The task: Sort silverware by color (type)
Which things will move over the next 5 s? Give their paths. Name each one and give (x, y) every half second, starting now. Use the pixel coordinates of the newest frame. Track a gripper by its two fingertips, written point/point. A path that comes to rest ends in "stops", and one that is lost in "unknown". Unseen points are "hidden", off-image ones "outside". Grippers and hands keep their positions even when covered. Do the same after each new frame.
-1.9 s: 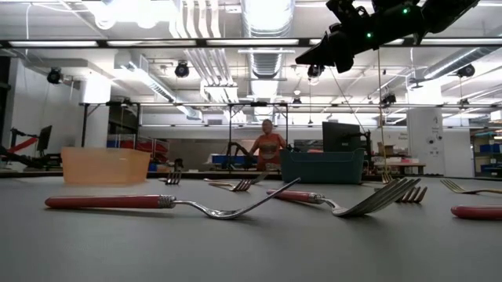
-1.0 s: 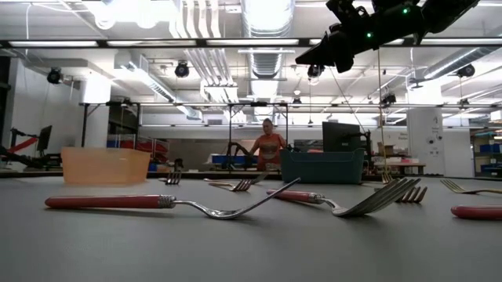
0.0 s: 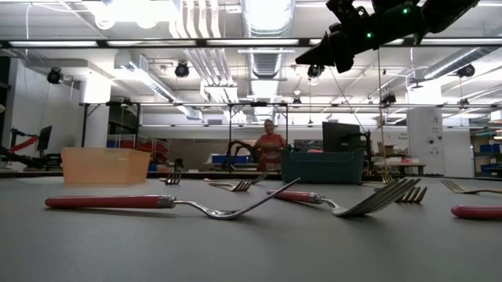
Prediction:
robot's left gripper: outside outside outside outside (97, 18)/(90, 14) (167, 37)/(164, 37) (174, 41)/(174, 42) stops
robot's right gripper: (295, 61)/(295, 61) (295, 61)/(295, 61) (295, 61)/(295, 61) (295, 61)/(295, 61) (296, 67)/(296, 67) (294, 78)/(294, 78) (352, 125)/(352, 125) (389, 133)/(389, 133) (381, 132)/(380, 133) (385, 134)/(369, 137) (399, 145)/(375, 147)

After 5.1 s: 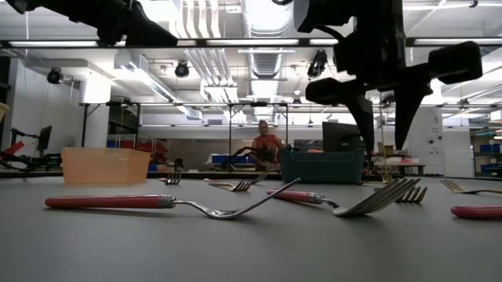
gold fork: (397, 192) (397, 192) (366, 156) (316, 96) (272, 47) (257, 43) (247, 50) (242, 51) (239, 49) (236, 38) (231, 28)
robot's left gripper: (176, 42)/(176, 43) (177, 42)/(177, 44) (177, 41)/(177, 43) (178, 38)/(178, 38) (181, 45)/(182, 44) (192, 50)/(193, 49) (194, 51)/(196, 49) (194, 51)/(196, 49) (194, 51)/(196, 49) (211, 53)/(217, 49) (222, 49)/(231, 45)
robot's right gripper: (401, 149)/(377, 151) (412, 192)/(391, 193) (389, 199)/(387, 199) (343, 144)/(343, 144) (264, 32)/(264, 32) (257, 36)/(257, 36) (246, 46)/(246, 46) (240, 49)/(240, 49) (240, 47)/(240, 47) (237, 30)/(237, 30) (233, 20)/(234, 20)

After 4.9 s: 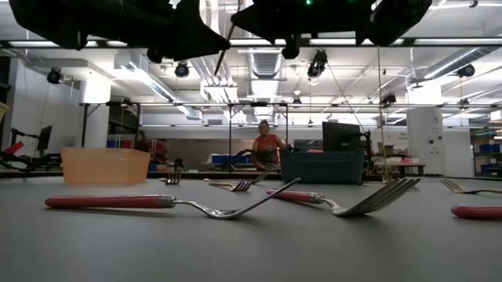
gold fork: (231, 28) (231, 28) (234, 23) (236, 18) (237, 13) (254, 26) (266, 49) (259, 50) (244, 49) (230, 49) (229, 49)
robot's left gripper: (219, 51)/(228, 47) (227, 50)/(229, 49) (232, 45)/(232, 45) (239, 20)/(239, 20) (238, 22)/(239, 19) (230, 27)/(234, 18) (221, 32)/(227, 23) (225, 38)/(231, 30) (227, 39)/(233, 30) (228, 36)/(229, 35) (229, 34)/(229, 33)
robot's right gripper: (233, 21)/(234, 21) (233, 20)/(233, 20) (231, 22)/(232, 24) (221, 5)/(223, 12) (221, 7)/(221, 8) (238, 28)/(238, 29) (262, 69)/(262, 69) (254, 75)/(254, 75) (227, 70)/(227, 70) stops

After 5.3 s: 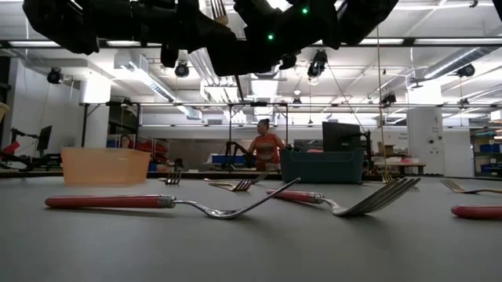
gold fork: (228, 49) (208, 52) (155, 86) (135, 109) (121, 126) (113, 140) (112, 147) (114, 152) (115, 156) hidden hidden
robot's left gripper: (228, 34)/(228, 34) (208, 45)/(208, 45) (158, 83)/(158, 83) (141, 104)/(141, 104) (129, 128)/(129, 128) (128, 137)/(128, 137) (126, 146)/(126, 146) (125, 149)/(125, 149) (124, 154)/(124, 154) (124, 156)/(125, 156) (133, 138)/(134, 137)
robot's right gripper: (221, 72)/(230, 72) (234, 62)/(247, 60) (267, 69)/(275, 64) (290, 103)/(295, 95) (302, 115)/(304, 108) (294, 122)/(296, 117) stops

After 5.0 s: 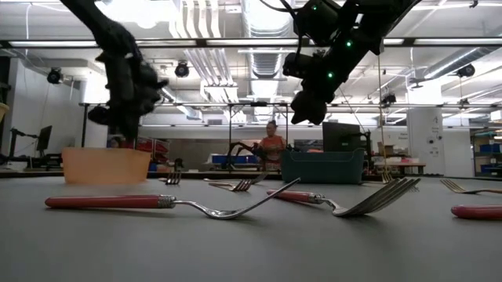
robot's left gripper: (133, 138)/(134, 137) (178, 76)/(179, 75) (188, 47)/(188, 46) (184, 47)/(184, 46) (184, 47)/(184, 47) (181, 27)/(181, 27) (172, 38)/(173, 38) (160, 40)/(161, 40) (160, 39)/(161, 40) (160, 44)/(161, 44) (170, 48)/(171, 48)
robot's right gripper: (293, 122)/(295, 117) (286, 127)/(291, 125) (263, 92)/(268, 95) (249, 96)/(252, 96) (242, 120)/(244, 119) (221, 139)/(223, 138) (228, 159)/(230, 158) (225, 155)/(230, 157) (229, 168)/(237, 170) (221, 174)/(229, 175) (224, 187)/(229, 186)

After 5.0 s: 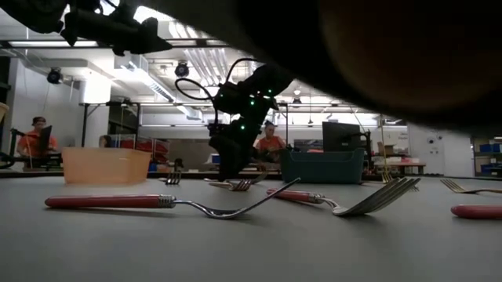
red-handled fork: (237, 180) (238, 171) (238, 162) (246, 141) (256, 117) (265, 93) (263, 90) (262, 88) (261, 93) (264, 134) (267, 174)
robot's left gripper: (170, 48)/(171, 48) (173, 53)/(174, 52) (176, 57)/(177, 57) (188, 76)/(188, 73) (200, 98)/(199, 91) (216, 99)/(214, 92) (231, 101)/(230, 94) (245, 106)/(242, 98) (244, 100)/(244, 100) stops
robot's right gripper: (224, 187)/(229, 186) (223, 182)/(223, 182) (226, 165)/(226, 165) (241, 139)/(241, 139) (258, 112)/(258, 112) (260, 103)/(260, 102) (257, 99)/(257, 99) (256, 96)/(256, 96) (255, 95)/(254, 94) (257, 96)/(252, 93) (274, 78)/(274, 76)

